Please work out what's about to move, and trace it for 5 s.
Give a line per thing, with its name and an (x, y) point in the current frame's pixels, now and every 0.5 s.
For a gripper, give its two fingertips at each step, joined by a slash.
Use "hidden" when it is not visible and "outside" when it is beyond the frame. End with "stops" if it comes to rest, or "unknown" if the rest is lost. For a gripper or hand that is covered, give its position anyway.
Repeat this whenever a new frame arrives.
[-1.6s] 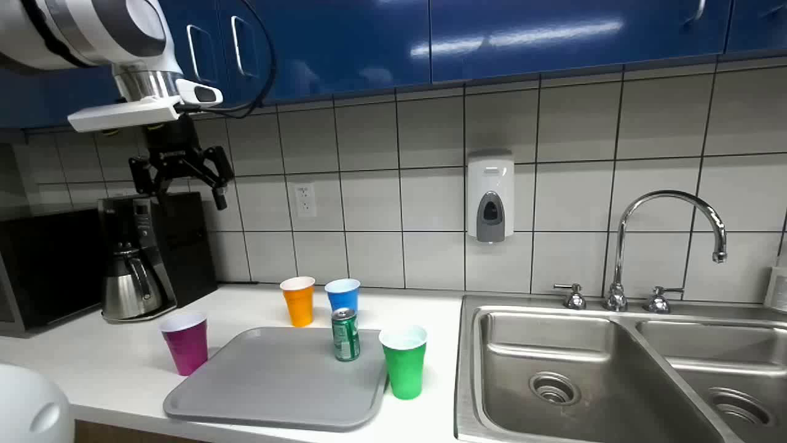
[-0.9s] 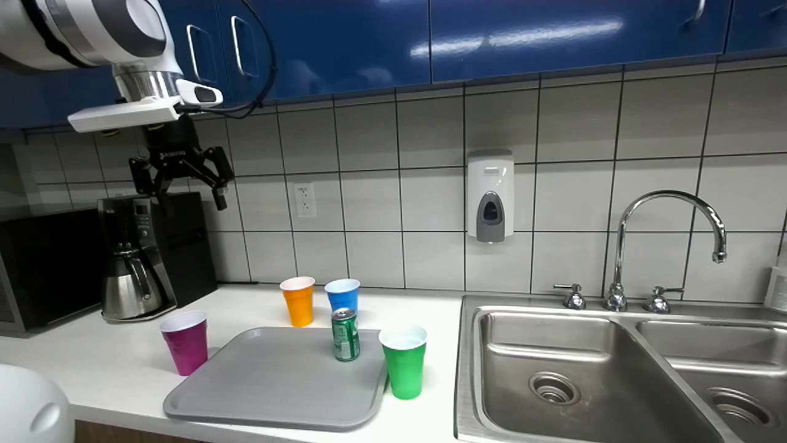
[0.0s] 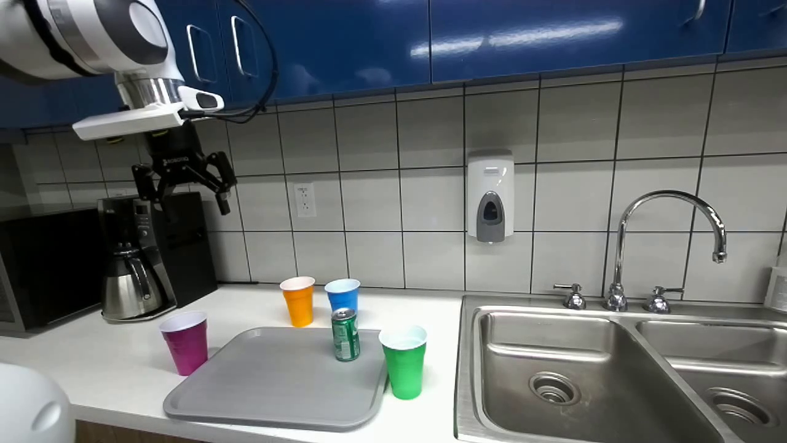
purple plastic cup: (186, 342) (186, 342) (186, 341) (186, 341) (186, 341) (186, 341) (186, 341) (185, 341) (181, 342) (174, 331) (172, 313)
gripper: (227, 213)/(177, 222) (229, 243)/(180, 252) (219, 274)/(168, 285) (228, 280)/(181, 292) (232, 294)/(187, 305) (231, 302)/(188, 313) (224, 311)/(181, 322) (216, 321)/(183, 330) (204, 328)/(197, 330) (195, 318)/(193, 319) (187, 301)/(186, 301)

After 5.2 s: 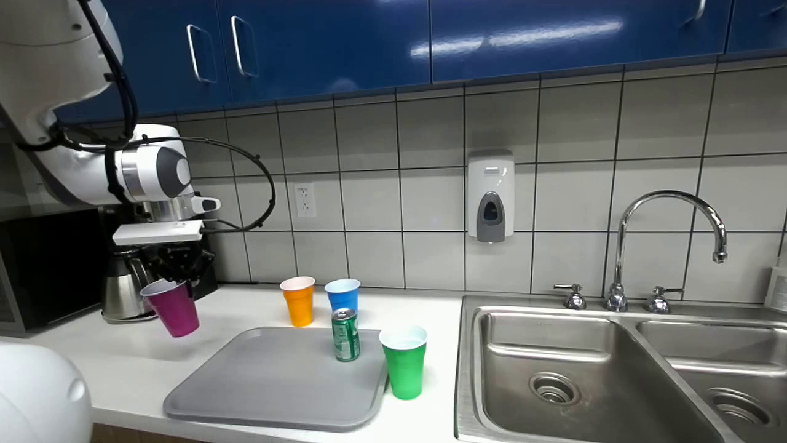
purple plastic cup: (172, 305) (184, 320) (194, 338) (200, 352) (201, 356) (204, 357) (209, 356) stops
gripper: (193, 295)/(192, 295) (208, 303)/(206, 303) (216, 326)/(215, 326) (222, 337)/(221, 337) (224, 341)/(222, 341) (227, 339)/(225, 339) (241, 334)/(214, 341) (256, 309)/(210, 323) (260, 292)/(216, 304) (271, 284)/(230, 295) (279, 281)/(242, 292)

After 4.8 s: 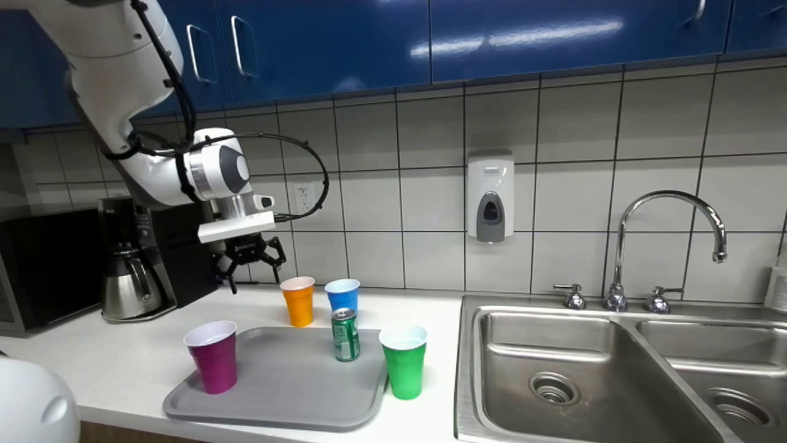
orange plastic cup: (299, 300) (299, 300) (299, 300) (299, 300) (299, 300) (299, 300) (300, 297) (298, 290) (287, 277) (281, 281) (278, 293)
gripper: (277, 281)/(238, 292) (282, 284)/(246, 294) (286, 283)/(252, 293) (287, 282)/(254, 291) (295, 288)/(263, 297) (292, 292)/(274, 298) (288, 292)/(286, 293) (287, 288)/(286, 288) (272, 269)/(271, 270) (267, 275)/(266, 275) (263, 286)/(261, 287)

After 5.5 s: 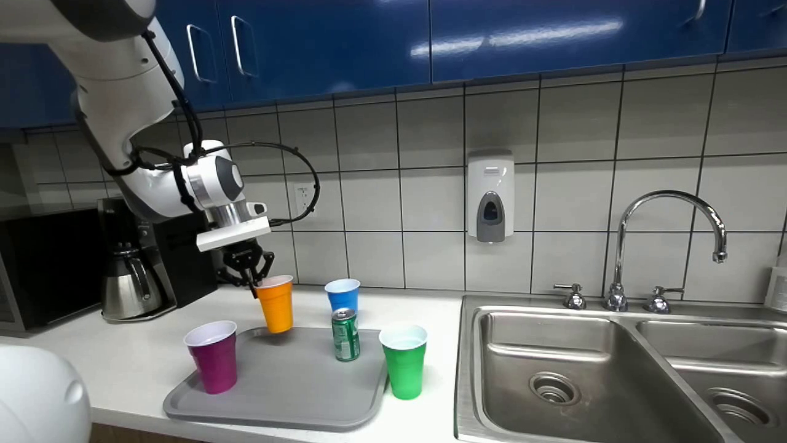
orange plastic cup: (275, 303) (273, 312) (272, 320) stops
gripper: (259, 296)/(258, 296) (257, 306)/(256, 306) (255, 313)/(253, 313) (263, 307)/(245, 313) (271, 284)/(233, 297) (285, 277)/(248, 289) (314, 269)/(279, 279) (336, 273)/(302, 282) (352, 274)/(319, 282) (366, 275)/(335, 283) (373, 280)/(343, 287)

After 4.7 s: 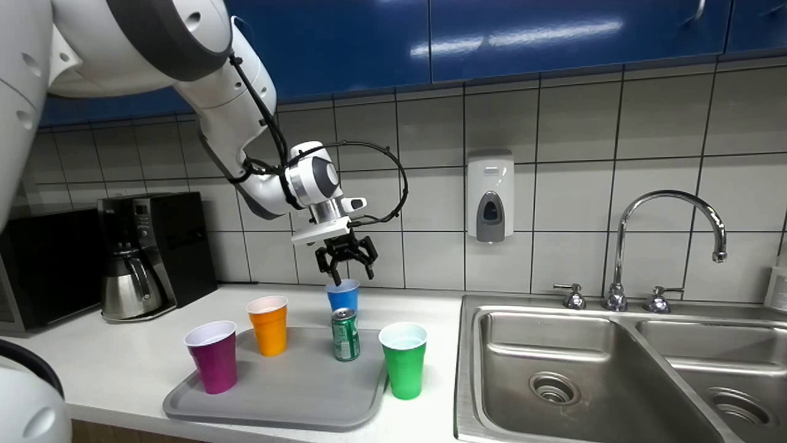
blue plastic cup: (343, 302) (343, 302) (344, 302) (344, 298) (343, 292) (336, 284) (324, 281) (315, 276) (304, 274) (291, 290) (280, 307)
gripper: (371, 278)/(340, 285) (374, 280)/(345, 287) (373, 291)/(352, 296) (365, 295)/(361, 296) (360, 286)/(358, 286) (349, 273)/(347, 273) (338, 269)/(336, 270) (330, 265)/(328, 265) (322, 258)/(319, 259) (309, 275)/(306, 275) (301, 292)/(298, 292)

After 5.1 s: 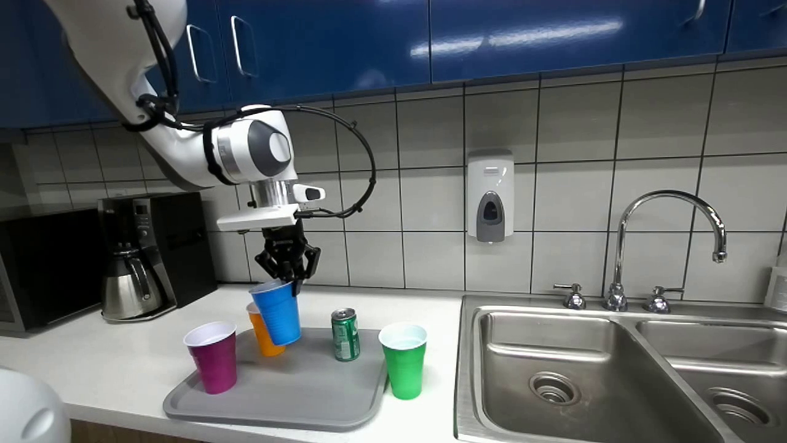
blue plastic cup: (278, 311) (266, 329) (259, 341) (269, 343) (279, 346) (279, 348) stops
gripper: (298, 296)/(296, 296) (289, 314)/(286, 314) (284, 324)/(281, 325) (296, 330)/(293, 330) (303, 330)/(300, 330) (304, 331)/(301, 332) (299, 334)/(296, 334) (302, 332)/(278, 336) (312, 325)/(267, 333) (323, 315)/(280, 322) (336, 300)/(293, 307)

